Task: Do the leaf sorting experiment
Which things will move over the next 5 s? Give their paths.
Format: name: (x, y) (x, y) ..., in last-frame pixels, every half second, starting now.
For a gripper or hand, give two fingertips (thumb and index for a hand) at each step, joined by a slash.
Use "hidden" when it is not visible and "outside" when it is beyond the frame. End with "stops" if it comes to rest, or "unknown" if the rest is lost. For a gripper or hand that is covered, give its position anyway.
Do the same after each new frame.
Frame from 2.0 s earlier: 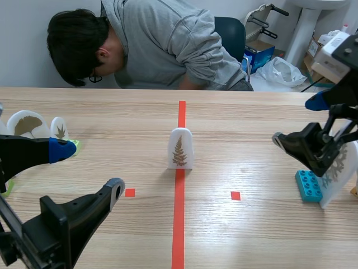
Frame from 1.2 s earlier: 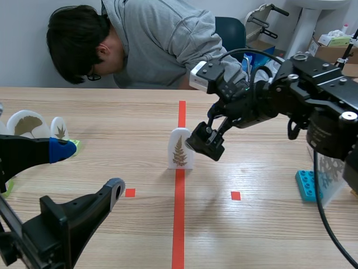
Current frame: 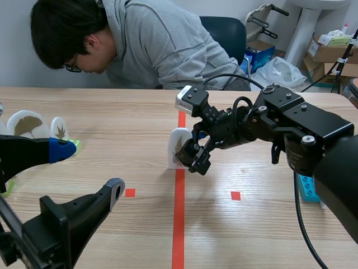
white fern-leaf tile with red brick: (181, 149) (180, 148) (180, 146) (224, 121) (276, 140) (296, 143) (293, 144) stops
white branching-leaf tile with blue brick: (332, 171) (332, 171) (332, 171) (332, 171) (337, 181) stops
robot's right gripper: (177, 152)/(192, 134) (182, 143)/(186, 139) (182, 140)/(183, 139) (226, 115)/(228, 115) (287, 135)/(289, 135) (300, 136)/(306, 137) (288, 137)/(317, 139) (276, 115)/(316, 112) (292, 92)/(339, 69) (320, 163)/outside (323, 153)/outside

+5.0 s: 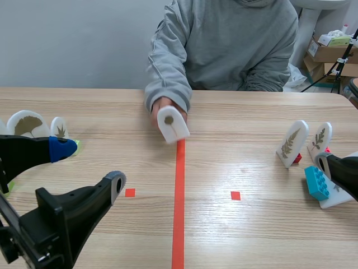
white round-leaf tile: (173, 124) (175, 164) stops
hand on the left: (182, 124)/(166, 129) (185, 159)/(166, 163) (187, 157)/(168, 161) outside outside outside outside outside outside outside outside
robot's left gripper: (75, 149)/(116, 174) (75, 149)/(116, 174) (75, 149)/(116, 174) (75, 149)/(116, 174) (75, 149)/(116, 174) (75, 149)/(116, 174) (75, 149)/(116, 174) (75, 149)/(116, 174) (85, 152)/(115, 175) (130, 148)/(152, 173) (162, 151)/(182, 175)
robot's right gripper: (323, 153)/outside (323, 154)/outside (323, 155)/outside (324, 158)/outside (324, 161)/outside stops

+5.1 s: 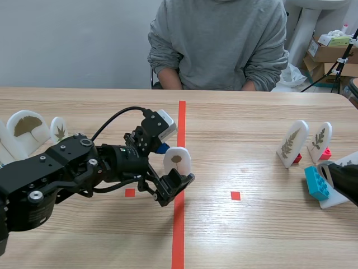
white round-leaf tile: (177, 162) (178, 163) (178, 165) (176, 164) (128, 150) (78, 159) (32, 168) (30, 169) (28, 170) (26, 170) hidden
robot's left gripper: (168, 151)/(189, 174) (178, 155)/(189, 168) (184, 161)/(184, 161) (184, 161)/(185, 161) (129, 143)/(129, 143) (54, 144)/(54, 144) (34, 160)/(35, 160) (20, 162)/(41, 163) (7, 149)/(48, 153) (27, 113)/(73, 135) (113, 166)/(152, 202)

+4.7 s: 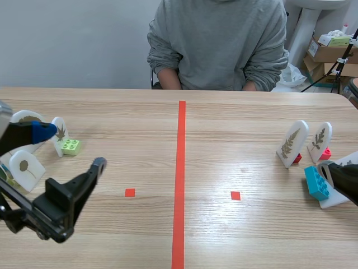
white fern-leaf tile with yellow brick: hidden hidden (181, 128) (180, 139) (179, 151) (179, 156) stops
hand on the left: outside (191, 89)/(185, 95) (175, 128)/(178, 151) (177, 112)/(177, 126) (180, 95)/(175, 102) outside outside outside outside outside outside
robot's left gripper: (56, 133)/(98, 158) (122, 172)/(162, 209) (121, 171)/(160, 208) (121, 171)/(160, 208) (121, 169)/(161, 206) (120, 168)/(160, 205) (120, 168)/(160, 205) (121, 168)/(161, 205) (121, 168)/(161, 205) (121, 169)/(161, 205) (120, 170)/(159, 210)
robot's right gripper: (325, 161)/outside (325, 161)/outside (331, 173)/outside (331, 173)/outside (331, 173)/outside (331, 173)/outside (331, 171)/outside (328, 159)/outside (328, 156)/outside (322, 157)/outside (267, 138)/(298, 111)

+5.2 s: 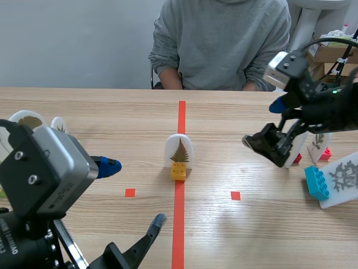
white fern-leaf tile with yellow brick: (179, 156) (179, 156) (179, 157) (176, 164) (191, 168) (232, 170) (272, 172) (297, 178) (300, 189) stops
robot's right gripper: (243, 136)/(269, 108) (179, 163)/(199, 131) (160, 171)/(176, 144) (168, 162)/(174, 153) (171, 159)/(172, 157) (221, 118)/(224, 117) (263, 155)/(265, 155) (302, 169)/(305, 169) (302, 179)/(306, 179) (284, 184)/(324, 182) (318, 150)/outside

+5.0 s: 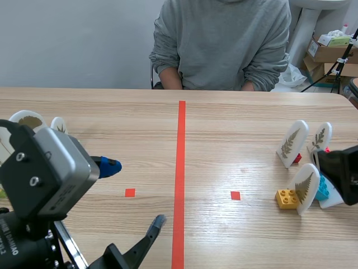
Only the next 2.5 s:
robot's left gripper: (119, 171)/(157, 213) (122, 163)/(161, 205) (89, 138)/(133, 165) (66, 129)/(111, 155) (65, 126)/(110, 149) (65, 128)/(110, 151)
robot's right gripper: (318, 150)/outside (270, 113)/(310, 89) (222, 151)/(252, 115) (209, 184)/(234, 139) (225, 160)/(252, 119) (218, 157)/(248, 117)

